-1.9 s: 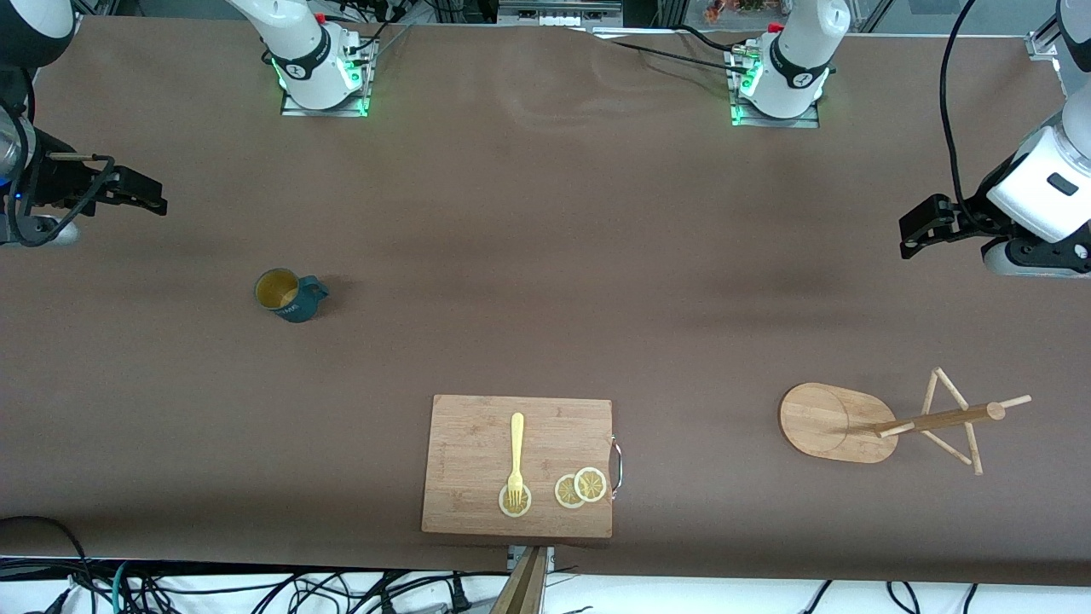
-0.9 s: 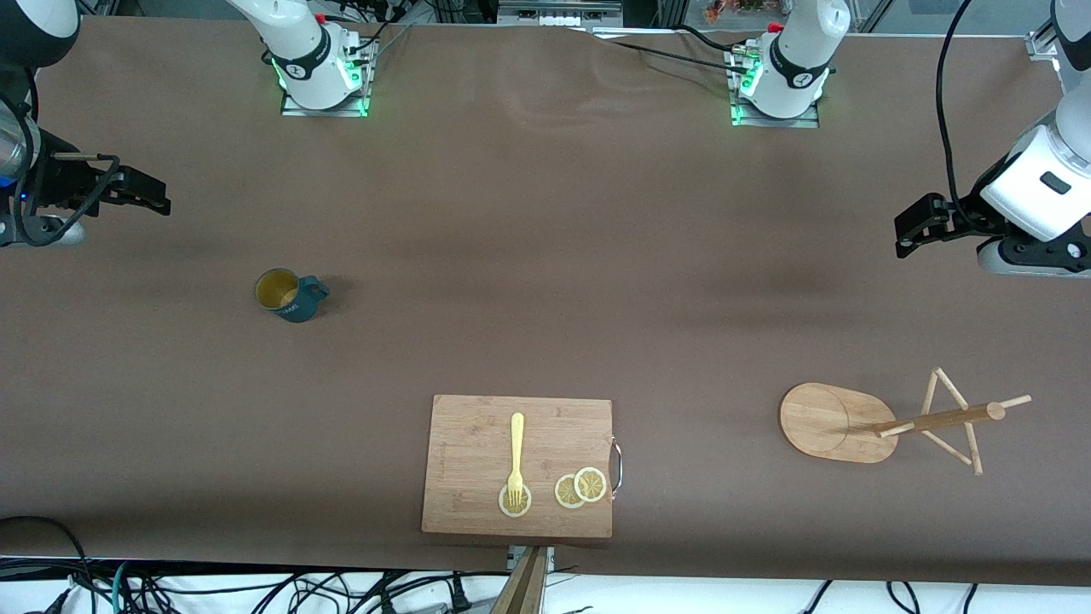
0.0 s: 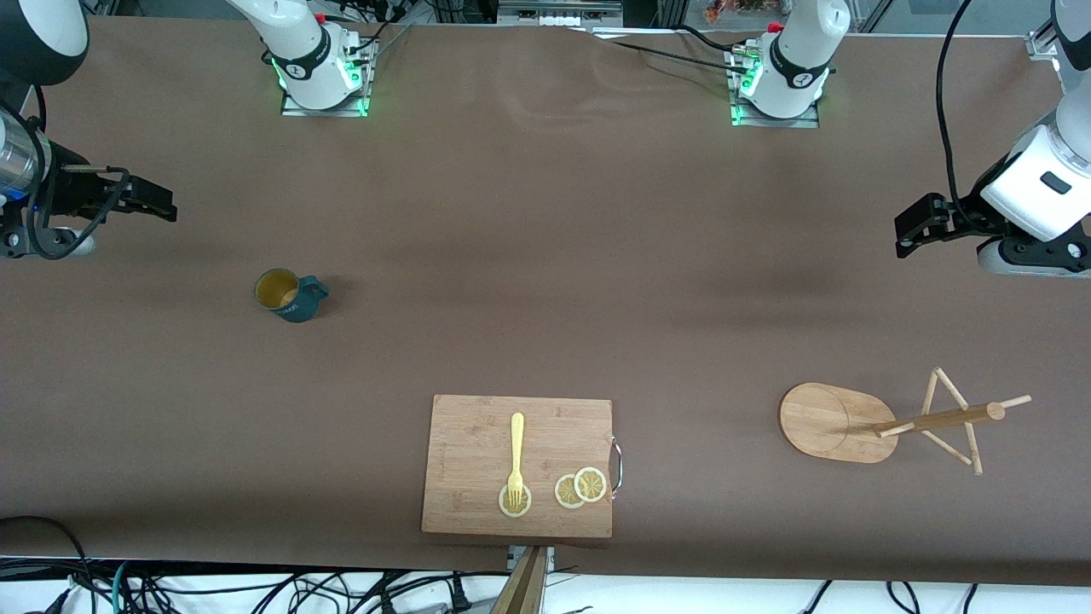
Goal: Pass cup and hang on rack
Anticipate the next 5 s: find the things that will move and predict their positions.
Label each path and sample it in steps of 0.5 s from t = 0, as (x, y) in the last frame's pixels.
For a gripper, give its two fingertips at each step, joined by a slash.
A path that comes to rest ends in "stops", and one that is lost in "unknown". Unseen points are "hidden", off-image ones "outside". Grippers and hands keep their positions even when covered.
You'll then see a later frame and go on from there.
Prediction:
teal mug with yellow interior: (290, 295) (290, 295) (290, 295) (292, 296) (293, 297) (290, 301) (276, 301) (323, 292) (436, 288) (527, 289) (580, 290)
robot's right gripper: (108, 217)/(172, 215) (124, 210)/(186, 209) (161, 224)/(216, 223) (201, 271)/(251, 268) (225, 308)/(270, 303) (244, 311)/(261, 308) (246, 306)/(249, 306) (263, 296)/(266, 296) (406, 278)/(409, 278) (528, 276)/(531, 277) (553, 285)/(562, 287)

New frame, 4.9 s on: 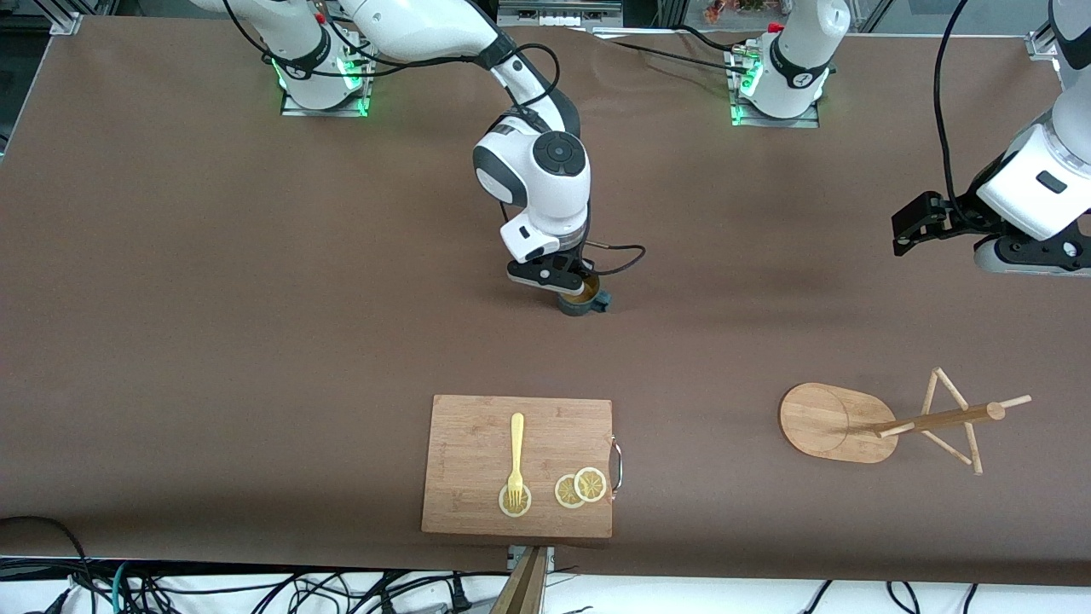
robot's left gripper: (898, 248)/(972, 251) (903, 249)/(976, 251) (871, 238)/(942, 243) (867, 234)/(936, 239) (856, 238)/(917, 239) (821, 257)/(871, 259) (793, 255)/(831, 274) (751, 256)/(776, 288) (692, 258)/(708, 298) (646, 279)/(657, 322) (622, 292)/(632, 336)
robot's right gripper: (555, 285)/(559, 286) (529, 280)/(568, 288) (373, 262)/(433, 273) (207, 242)/(277, 249) (122, 234)/(187, 231) (109, 241)/(173, 229) (95, 213)/(158, 214) (79, 205)/(146, 206) (74, 188)/(138, 191) stops

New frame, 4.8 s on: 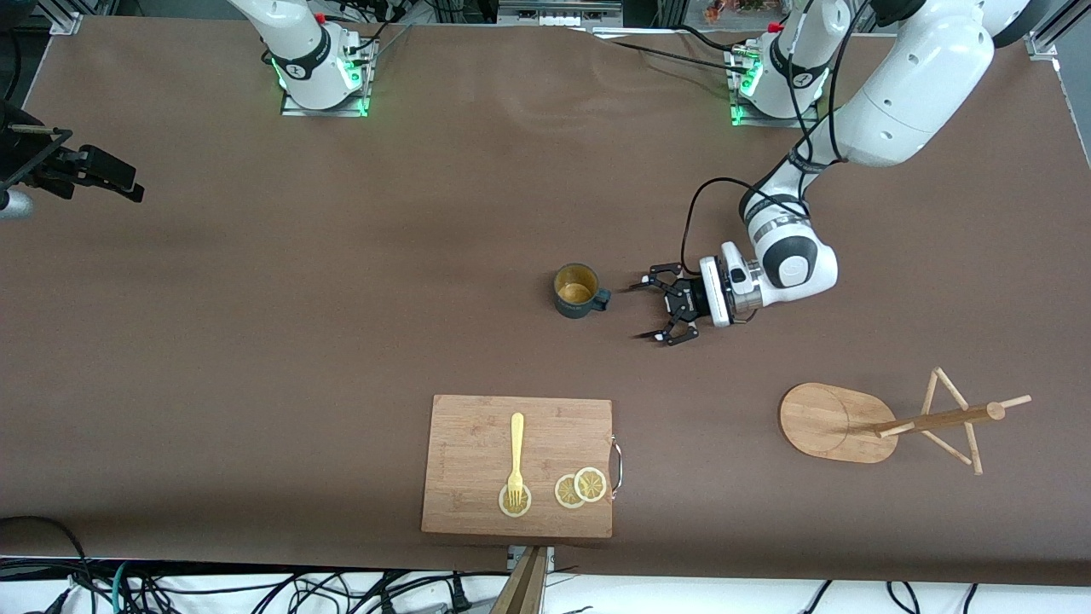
teal mug with yellow interior: (580, 290) (580, 290) (580, 290) (580, 290) (580, 290) (589, 284) (602, 283) (670, 298) (759, 284) (829, 268) (871, 277)
robot's left gripper: (630, 291)/(641, 335) (609, 291)/(619, 335) (603, 288)/(611, 331) (602, 291)/(610, 332) (600, 296)/(606, 329) (599, 309)/(600, 317) (606, 315)/(606, 318) (674, 334)/(676, 337) (778, 314)/(779, 316) (817, 291)/(817, 293) (849, 294)/(848, 296)

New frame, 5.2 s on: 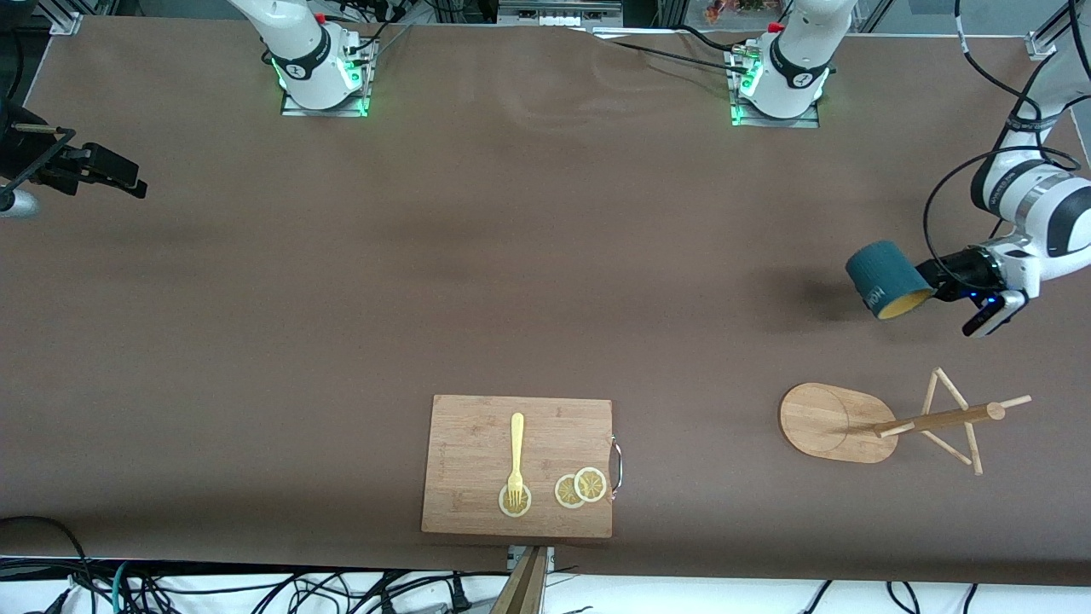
teal mug with yellow interior: (888, 280) (931, 318) (924, 340) (934, 352) (936, 365) (938, 372) (939, 375) (925, 382) stops
robot's left gripper: (866, 301)/(865, 302) (901, 326)/(899, 326) (894, 340)/(892, 340) (902, 350)/(900, 350) (903, 362)/(901, 361) (905, 367)/(903, 367) (906, 370)/(904, 369) (911, 373)/(896, 370) (915, 364)/(885, 357) (931, 324)/(911, 327) (975, 295)/(967, 303)

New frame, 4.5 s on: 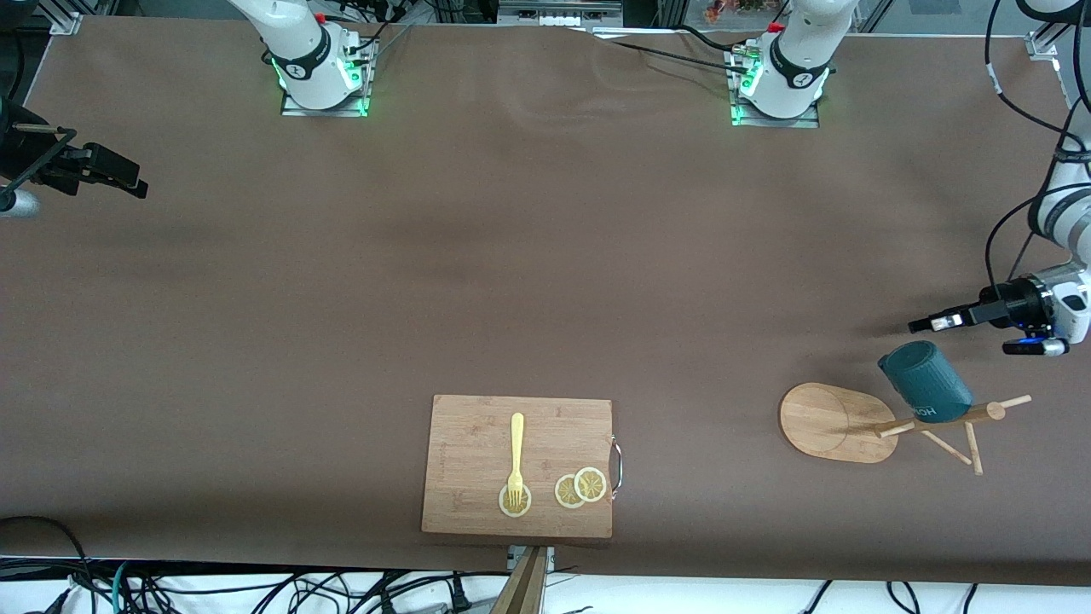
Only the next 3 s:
robot's left gripper: (930, 325)/(911, 327) (975, 296)/(967, 304) (1046, 255)/(1063, 270) (1062, 214)/outside (981, 194)/(1046, 202) (941, 198)/(1009, 197) (933, 206)/(998, 202)

